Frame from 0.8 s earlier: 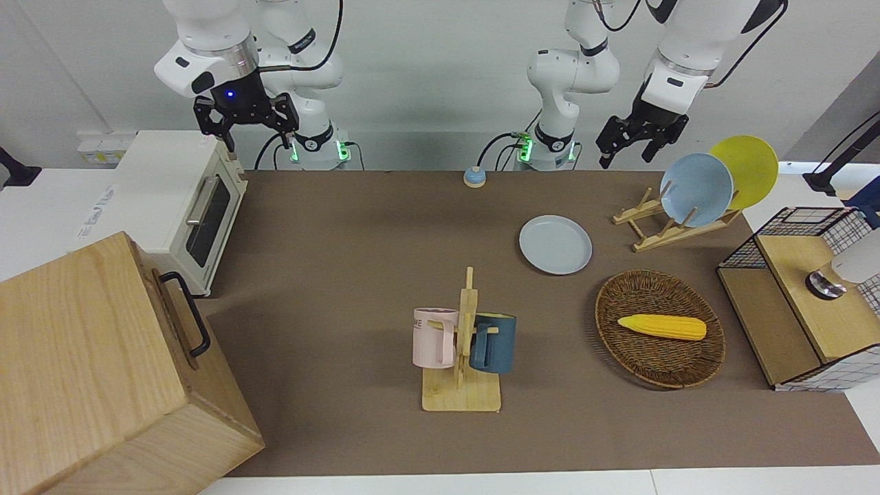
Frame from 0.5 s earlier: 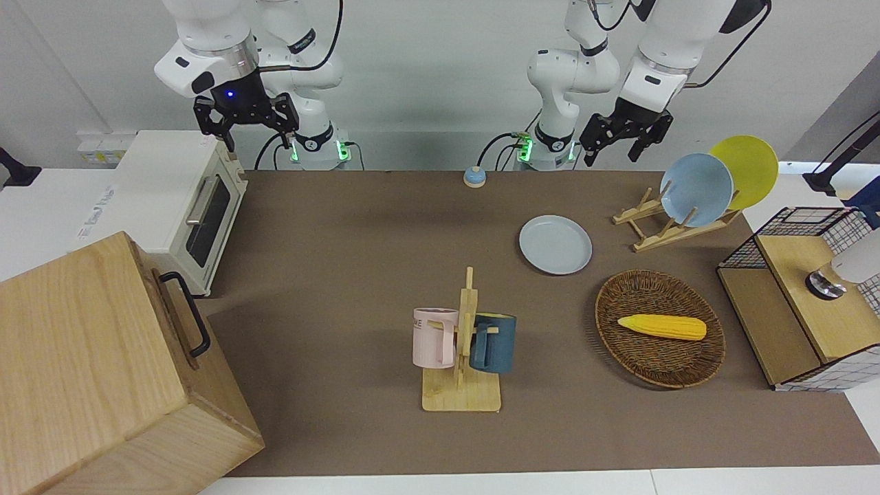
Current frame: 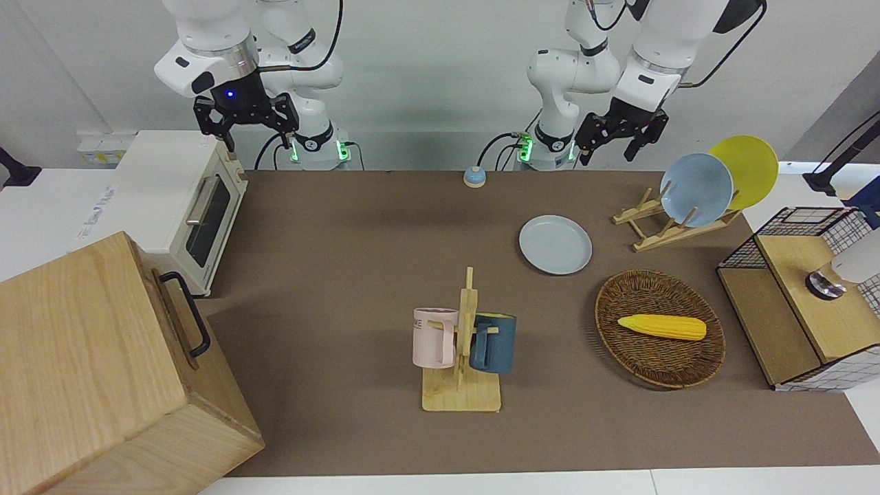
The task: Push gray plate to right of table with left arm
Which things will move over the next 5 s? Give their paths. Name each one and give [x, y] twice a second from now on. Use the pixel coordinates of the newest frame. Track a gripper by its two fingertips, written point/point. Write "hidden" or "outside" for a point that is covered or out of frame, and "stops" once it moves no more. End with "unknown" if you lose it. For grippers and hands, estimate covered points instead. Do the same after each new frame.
gray plate: [555, 245] [555, 245] [555, 245] [555, 245] [555, 245] [555, 245] [555, 245] [547, 244] [510, 240] [458, 236] [421, 239]
robot's left gripper: [585, 163]/[626, 158] [591, 163]/[632, 158] [588, 176]/[628, 173] [572, 204]/[606, 200] [577, 217]/[610, 213] [580, 233]/[612, 230] [577, 238]/[605, 238] [581, 241]/[583, 241] [539, 237]/[540, 237] [488, 231]/[489, 231] [455, 235]/[456, 235]

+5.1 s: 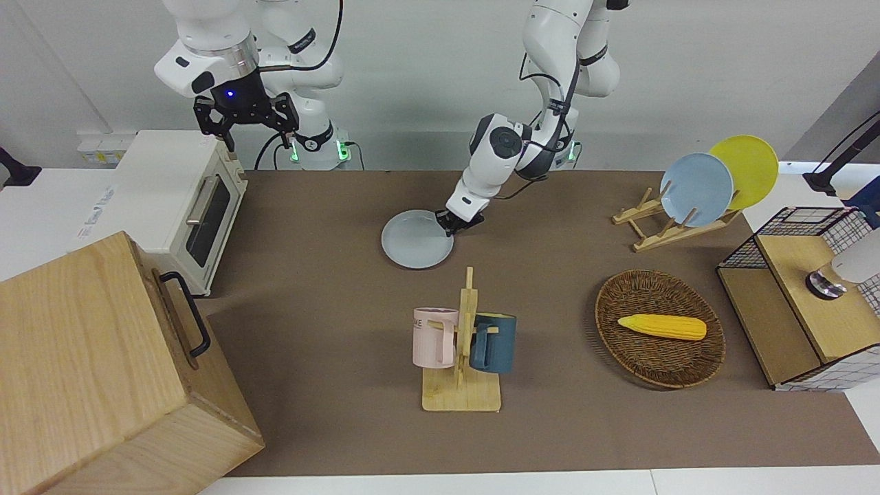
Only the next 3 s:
gray plate: [417, 239] [386, 241] stops
robot's left gripper: [448, 235]/[450, 235] [416, 236]/[418, 236] [406, 233]/[431, 233] [476, 226]/[512, 225] [552, 224]/[592, 222] [596, 199]/[637, 194] [610, 195]/[651, 188]

